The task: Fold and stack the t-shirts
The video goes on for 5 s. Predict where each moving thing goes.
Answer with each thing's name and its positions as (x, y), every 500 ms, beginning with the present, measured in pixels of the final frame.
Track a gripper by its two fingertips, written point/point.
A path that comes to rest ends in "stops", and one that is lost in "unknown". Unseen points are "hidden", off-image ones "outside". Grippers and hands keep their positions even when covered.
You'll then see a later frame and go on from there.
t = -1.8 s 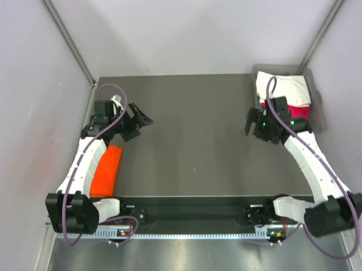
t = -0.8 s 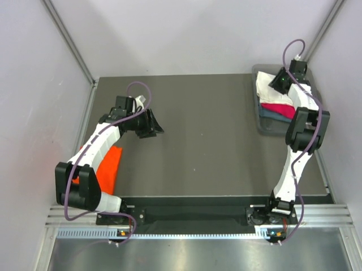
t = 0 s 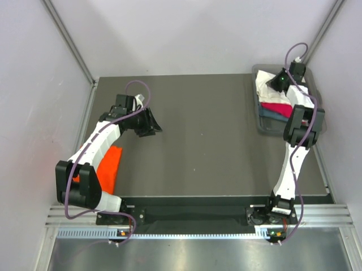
white t-shirt: (282, 89) (286, 75) (273, 80) (224, 144) (212, 161) (212, 161) (210, 160) (209, 159) (199, 131) (175, 108) (178, 135)
robot's left gripper: (156, 133)/(162, 130) (155, 138)/(161, 135) (151, 139)/(160, 136) (139, 132)/(150, 127) (174, 161)/(182, 158) (172, 153)/(181, 151) (174, 150)/(176, 150) (174, 149)/(175, 149) (156, 100)/(156, 100) (111, 76)/(111, 76) (193, 150)/(194, 150)
robot's right gripper: (266, 84)/(266, 84) (289, 41)/(289, 41) outside (199, 111)/(207, 118) (219, 161)/(231, 166) (188, 181)/(205, 177) (185, 173)/(196, 169) (191, 170)/(191, 170) (212, 88)/(213, 88) (195, 34)/(195, 34) (245, 121)/(245, 121)

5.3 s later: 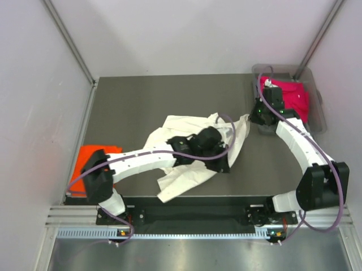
white t-shirt: (195, 150) (198, 144) (197, 143) (196, 143) (190, 142) (177, 140) (186, 140) (186, 141) (185, 141) (184, 143) (184, 148)
robot's left gripper: (229, 172)/(229, 172) (201, 158)/(214, 163) (153, 146)/(166, 142) (160, 147)/(161, 147) (144, 123)/(144, 123) (150, 127)/(150, 127) (143, 126)/(155, 123) (143, 155)/(153, 152) (149, 149)/(149, 149) (146, 162)/(146, 162) (143, 175)/(143, 175)
robot's right gripper: (251, 118)/(251, 118) (242, 96)/(256, 99) (214, 142)/(232, 141) (213, 158)/(223, 157) (224, 152)/(224, 152) (242, 145)/(242, 145) (240, 123)/(241, 123) (239, 137)/(242, 137) (234, 145)/(249, 146) (232, 147)/(243, 148) (243, 156)/(243, 156)

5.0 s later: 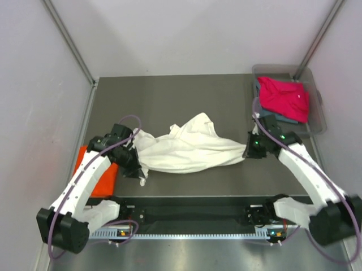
white t-shirt: (184, 148) (187, 145) (180, 139) stops
robot's left gripper: (143, 177)/(143, 177) (133, 163)/(133, 163) (126, 144)/(131, 142) (143, 161)/(143, 161) (132, 156)/(137, 155) (133, 157)/(134, 156) (134, 156)/(138, 155) (138, 155)/(143, 155) (138, 144)/(138, 144) (140, 145)/(140, 145) (142, 145)/(142, 145)
robot's right gripper: (244, 156)/(244, 156) (238, 131)/(238, 131) (236, 131)/(250, 132) (233, 143)/(238, 144) (233, 142)/(237, 143) (232, 143)/(236, 144) (231, 143)/(235, 143) (231, 143)/(235, 144) (231, 144)/(238, 145) (236, 144)/(242, 145) (231, 143)/(237, 143)

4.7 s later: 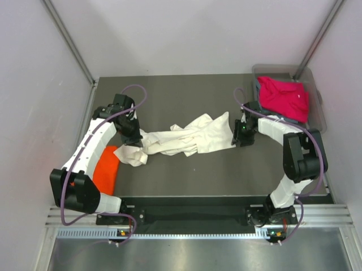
white t-shirt: (180, 139) (179, 139) (183, 134) (188, 89) (191, 86) (192, 103) (191, 122) (192, 84) (184, 71) (178, 118) (178, 131)
robot's left gripper: (142, 146)/(142, 146) (141, 146)/(141, 146) (133, 132)/(133, 132) (116, 54)/(116, 54) (90, 28)/(90, 28) (92, 132)/(92, 132) (98, 134)/(98, 134) (108, 42)/(108, 42) (90, 37)/(90, 37) (101, 138)/(101, 138) (96, 152)/(96, 152)
robot's right gripper: (233, 144)/(240, 145) (230, 143)/(230, 143) (233, 111)/(233, 111) (260, 8)/(260, 8) (289, 10)/(289, 10) (268, 150)/(268, 150) (261, 149)/(261, 149) (266, 3)/(266, 3) (292, 14)/(292, 14) (245, 147)/(245, 147) (245, 183)/(245, 183)

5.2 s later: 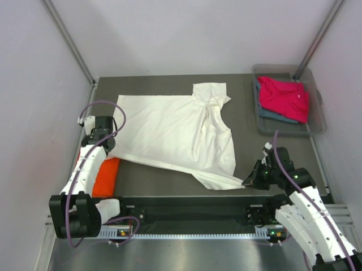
white t-shirt: (178, 134) (177, 129) (182, 117) (184, 35) (202, 76) (178, 127) (178, 131) (178, 133) stops
robot's left gripper: (97, 153)/(97, 153) (102, 139)/(102, 139) (110, 105)/(110, 105) (95, 4)/(95, 4) (108, 95)/(108, 95) (98, 140)/(98, 140) (103, 146)/(103, 146) (105, 152)/(105, 152) (105, 147)/(112, 142) (118, 135)/(123, 132) (124, 127)/(128, 125)
robot's right gripper: (244, 183)/(244, 183) (240, 161)/(240, 161) (245, 91)/(245, 91) outside (269, 90)/(269, 90) (254, 164)/(254, 164) (248, 164)/(248, 164) (246, 175)/(247, 175) (235, 130)/(246, 134) (230, 128)/(239, 129) (230, 133)/(235, 133)

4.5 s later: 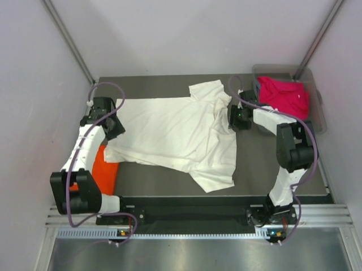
white t-shirt: (178, 134) (180, 134) (182, 134) (182, 134) (182, 134) (182, 134) (182, 134) (183, 133) (190, 126) (193, 123) (193, 123)
robot's left gripper: (117, 136)/(122, 133) (124, 127)/(128, 125) (123, 126)/(127, 124) (123, 119)/(129, 117) (119, 108)/(124, 106) (115, 100)/(121, 97) (119, 98)/(120, 97) (122, 96)/(122, 96) (126, 81)/(126, 81) (127, 82)/(132, 78) (137, 86)/(137, 86)
robot's right gripper: (229, 128)/(238, 129) (230, 133)/(235, 133) (245, 138)/(245, 138) (235, 128)/(252, 128) (221, 98)/(231, 97) (219, 88)/(235, 88) (214, 90)/(226, 92) (218, 87)/(218, 87) (228, 71)/(228, 71) (229, 66)/(236, 68) (227, 69)/(239, 72)

